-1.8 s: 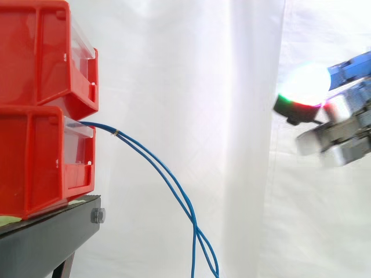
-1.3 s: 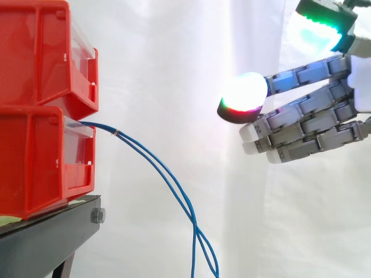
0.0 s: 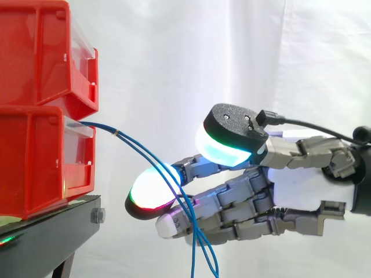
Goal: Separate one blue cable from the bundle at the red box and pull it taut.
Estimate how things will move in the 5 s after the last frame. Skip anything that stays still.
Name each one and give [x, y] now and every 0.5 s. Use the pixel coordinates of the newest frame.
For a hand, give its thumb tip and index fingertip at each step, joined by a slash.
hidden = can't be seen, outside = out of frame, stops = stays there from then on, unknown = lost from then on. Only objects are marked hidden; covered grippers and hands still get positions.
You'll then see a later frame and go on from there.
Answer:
blue cable: [169, 183] [169, 183] [169, 183] [169, 183] [169, 183] [169, 183] [169, 183] [171, 182] [177, 180] [166, 184] [169, 181]
blue cable: [174, 178] [174, 178] [174, 178] [174, 178] [174, 178] [174, 178] [174, 178] [176, 178] [181, 177] [172, 180] [176, 180]
five-fingered robot hand: [206, 145]/[142, 186] [199, 143]/[131, 187] [192, 142]/[121, 188] [192, 139]/[121, 186] [192, 136]/[122, 183] [189, 135]/[122, 180] [184, 137]/[123, 176] [179, 137]/[125, 170] [176, 137]/[125, 165] [171, 150]/[121, 175] [169, 136]/[117, 166]

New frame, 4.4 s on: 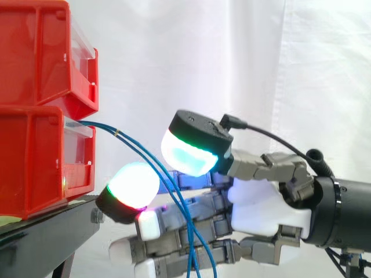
blue cable: [166, 184] [169, 182] [178, 176] [181, 173] [181, 173] [187, 174] [198, 169] [210, 164] [219, 161] [217, 162] [215, 164]
blue cable with yellow tag: [168, 175] [170, 174] [180, 169] [187, 164] [189, 165] [195, 162] [202, 153] [209, 144] [214, 138] [210, 142] [205, 147]
blue cable: [172, 180] [175, 180] [189, 176] [193, 172] [195, 173] [201, 167] [210, 160] [220, 152] [227, 147] [225, 151] [222, 154]
five-fingered robot hand: [171, 153]/[122, 177] [170, 139]/[118, 167] [165, 129]/[118, 154] [163, 130]/[121, 144] [168, 130]/[129, 147] [175, 127]/[142, 146] [175, 117]/[148, 138] [175, 106]/[154, 129] [176, 99]/[160, 123] [181, 109]/[160, 125] [187, 119]/[161, 126]

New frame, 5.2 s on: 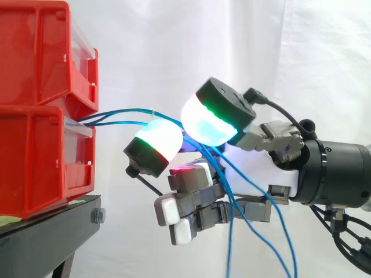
blue cable: [214, 164] [212, 164] [213, 166] [212, 165] [211, 165] [210, 165] [205, 168] [202, 167] [214, 160] [220, 158] [217, 159]
blue cable with yellow tag: [203, 148] [213, 145] [217, 151] [194, 163] [171, 175] [166, 177] [167, 178] [167, 179] [164, 179] stops
blue cable: [221, 156] [223, 155] [225, 156] [225, 155] [224, 153] [224, 153] [204, 166] [187, 178] [173, 182] [168, 183] [168, 183]
five-fingered robot hand: [190, 123]/[161, 127] [177, 98]/[162, 127] [177, 109]/[168, 129] [175, 100]/[165, 129] [173, 91]/[163, 130] [169, 98]/[164, 130] [182, 134]/[165, 136] [180, 125]/[170, 146] [183, 108]/[185, 153] [189, 110]/[187, 153] [188, 113]/[179, 151]

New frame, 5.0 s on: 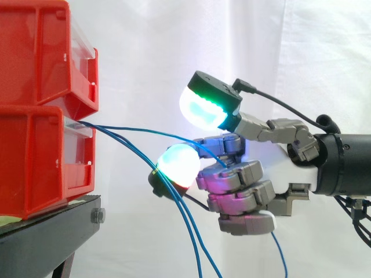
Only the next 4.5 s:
blue cable: [217, 159] [213, 158] [209, 157] [214, 153] [224, 148] [252, 150] [259, 152] [259, 145] stops
blue cable with yellow tag: [163, 180] [163, 180] [163, 180] [160, 182] [156, 185] [125, 197] [104, 200] [99, 200] stops
blue cable: [168, 183] [168, 183] [168, 184] [165, 185] [161, 186] [141, 186] [133, 186] stops
five-fingered robot hand: [188, 113]/[179, 151] [185, 123]/[176, 150] [182, 132]/[173, 148] [193, 135]/[184, 149] [212, 133]/[204, 150] [302, 150]/[291, 162] [333, 157]/[321, 169] [333, 150]/[321, 163] stops

